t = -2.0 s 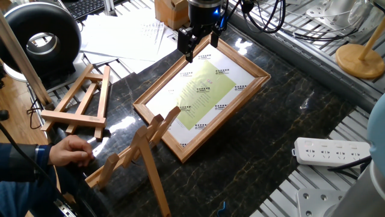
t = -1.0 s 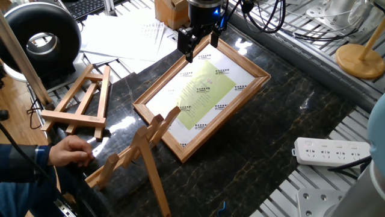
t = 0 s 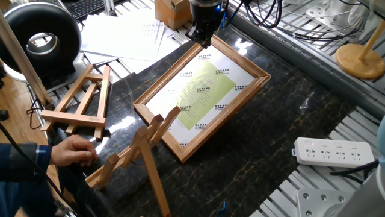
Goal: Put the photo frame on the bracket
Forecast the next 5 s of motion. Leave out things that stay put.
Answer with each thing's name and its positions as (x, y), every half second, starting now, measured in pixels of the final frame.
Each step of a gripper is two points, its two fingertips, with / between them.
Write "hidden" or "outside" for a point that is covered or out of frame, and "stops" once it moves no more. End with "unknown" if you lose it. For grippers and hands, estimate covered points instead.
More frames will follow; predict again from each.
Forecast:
gripper: (203, 44)/(203, 44) (205, 42)/(205, 42) (200, 39)/(201, 39) (194, 37)/(194, 37) (197, 35)/(197, 35) (199, 37)/(199, 37) (218, 25)/(219, 24) (220, 29)/(220, 29) (232, 32)/(232, 32) (228, 30)/(228, 30) (232, 27)/(244, 25)

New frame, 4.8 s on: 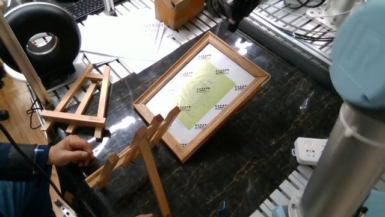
gripper: (224, 28)/(235, 26) (237, 30)/(248, 28) (235, 37)/(245, 37) (232, 43)/(241, 44) (229, 47)/(238, 48) (227, 51)/(236, 52) (224, 55)/(232, 56) (227, 58)/(232, 58) (230, 57)/(230, 57) (230, 52)/(230, 52) (226, 45)/(226, 45)

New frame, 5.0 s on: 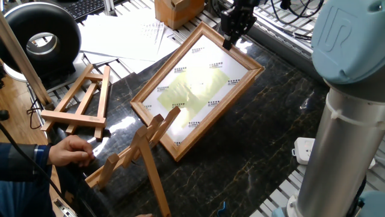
wooden photo frame: (194, 88) (196, 84) (199, 86) (201, 88) (203, 90) (205, 92) (205, 93) (204, 95) stops
gripper: (226, 45)/(226, 45) (227, 42)/(227, 42) (233, 45)/(233, 45) (236, 48)/(236, 48) (235, 49)/(236, 49) (235, 49)/(238, 49) (234, 49)/(240, 48) (235, 49)/(241, 48) (234, 49)/(240, 49) (238, 47)/(245, 47) (233, 44)/(241, 44)

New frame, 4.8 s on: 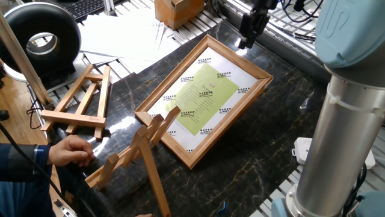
gripper: (237, 46)/(244, 45) (231, 43)/(238, 43) (229, 43)/(235, 44) (228, 46)/(234, 47) (222, 48)/(228, 50) (218, 49)/(224, 52) (217, 52)/(220, 53) (218, 53)/(219, 54) (218, 51)/(218, 51) (223, 50)/(223, 50) (232, 49)/(232, 49)

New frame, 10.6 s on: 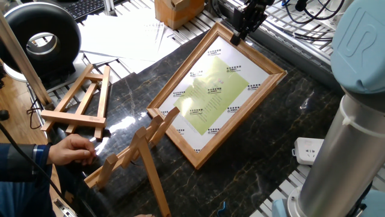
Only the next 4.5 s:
wooden photo frame: (212, 92) (212, 92) (211, 90) (215, 89) (227, 83) (235, 80) (243, 77) (245, 73) (245, 70) (247, 68)
gripper: (234, 42)/(235, 42) (233, 41)/(233, 41) (232, 39)/(232, 39) (237, 39)/(238, 39) (245, 32)/(245, 32) (252, 27)/(252, 27) (260, 22)/(260, 22) (258, 19)/(258, 19) (260, 14)/(260, 14) (260, 14)/(260, 14)

